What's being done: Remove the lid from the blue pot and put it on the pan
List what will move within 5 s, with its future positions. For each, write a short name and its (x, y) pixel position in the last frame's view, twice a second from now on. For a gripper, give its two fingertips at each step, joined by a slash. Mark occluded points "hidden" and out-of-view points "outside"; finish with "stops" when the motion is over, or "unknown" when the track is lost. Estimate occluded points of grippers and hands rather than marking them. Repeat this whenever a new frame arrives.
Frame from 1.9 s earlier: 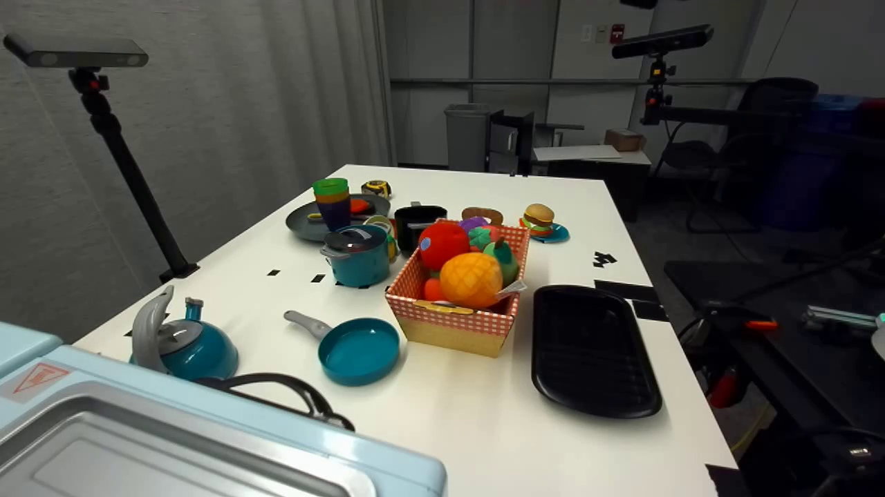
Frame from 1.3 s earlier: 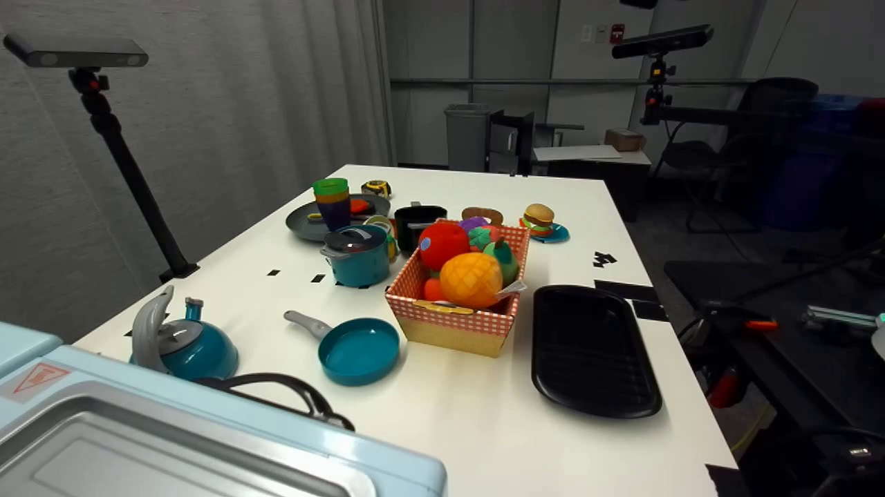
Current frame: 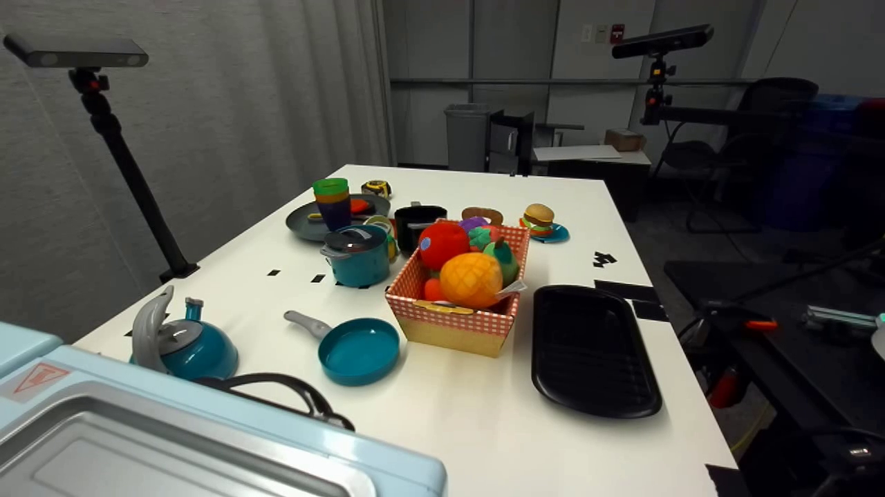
gripper: outside outside outside outside (503, 32)/(462, 59) (500, 49)/(459, 78) (497, 84)/(459, 117) (445, 138)/(406, 165) (415, 142)/(376, 162) (410, 148)/(371, 168) (392, 173)/(354, 192)

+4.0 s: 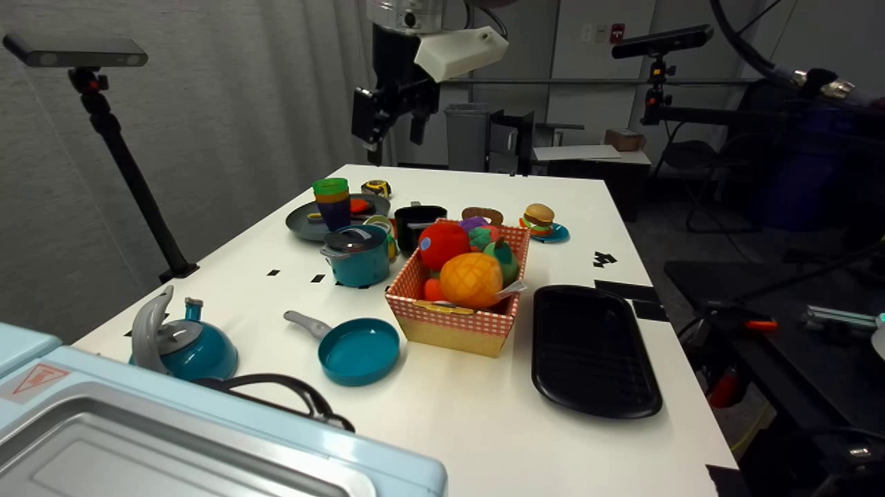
transparent pot lid with gray handle: (355, 239) (355, 239) (355, 239) (355, 239) (355, 239) (355, 239) (355, 239) (355, 239) (351, 239) (347, 239) (337, 241)
gripper: (415, 142)/(376, 162) (410, 148)/(371, 168) (392, 173)/(354, 192) (388, 179)/(351, 196) (390, 186)/(355, 204) (399, 211)/(371, 231) (380, 210)/(353, 231) (367, 219)/(338, 241) (355, 227)/(335, 241) (344, 230)/(339, 233) (339, 231)/(335, 234)

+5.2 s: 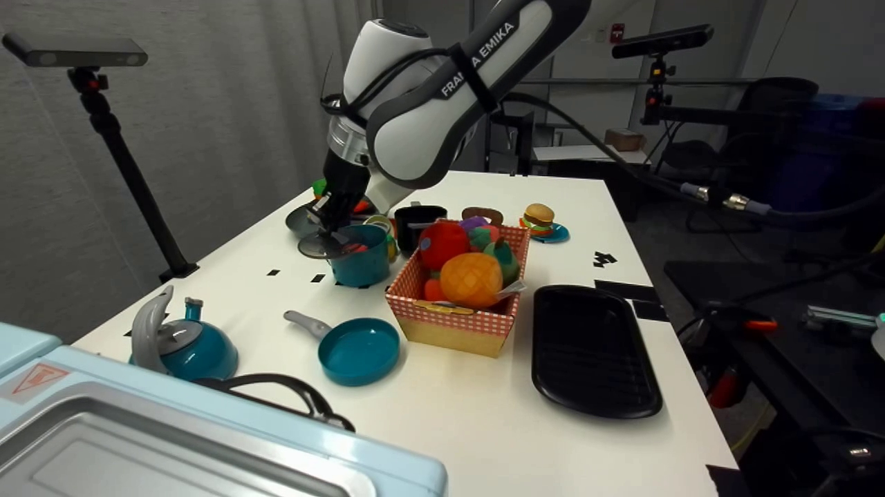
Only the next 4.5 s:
transparent pot lid with gray handle: (329, 243) (324, 261) (351, 300) (364, 331) (382, 347) stops
gripper: (329, 233)/(325, 236) (325, 247)/(320, 251) (348, 286)/(345, 291) (353, 321)/(350, 327) (376, 325)/(370, 340) (386, 308)/(371, 346) (371, 279)/(353, 319) (366, 221)/(345, 255) (399, 166)/(379, 194) (433, 138)/(415, 161)

